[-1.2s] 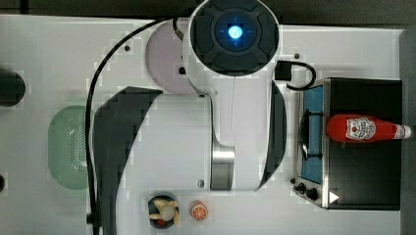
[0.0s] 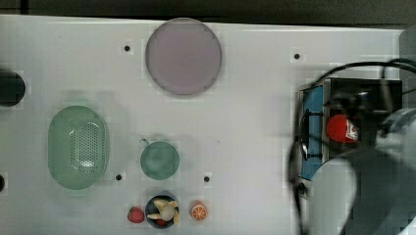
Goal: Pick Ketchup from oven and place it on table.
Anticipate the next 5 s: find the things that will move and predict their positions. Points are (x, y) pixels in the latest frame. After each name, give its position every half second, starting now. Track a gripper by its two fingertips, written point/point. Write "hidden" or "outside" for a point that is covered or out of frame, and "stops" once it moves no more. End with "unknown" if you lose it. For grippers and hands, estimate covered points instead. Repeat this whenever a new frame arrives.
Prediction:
red ketchup bottle: (366, 129) (366, 129) (366, 129) (366, 129) hidden hidden hidden (271, 92) (234, 95) (241, 116) (247, 134)
gripper: (352, 151)/(338, 105) (386, 164)/(381, 125) (377, 140)/(376, 104) (354, 144)/(352, 112) (355, 139)/(355, 115) (365, 137)/(364, 113) (355, 126)/(349, 98) (264, 103)/(246, 76) (210, 123)/(191, 105) (227, 147)/(213, 131) (231, 152)/(218, 135)

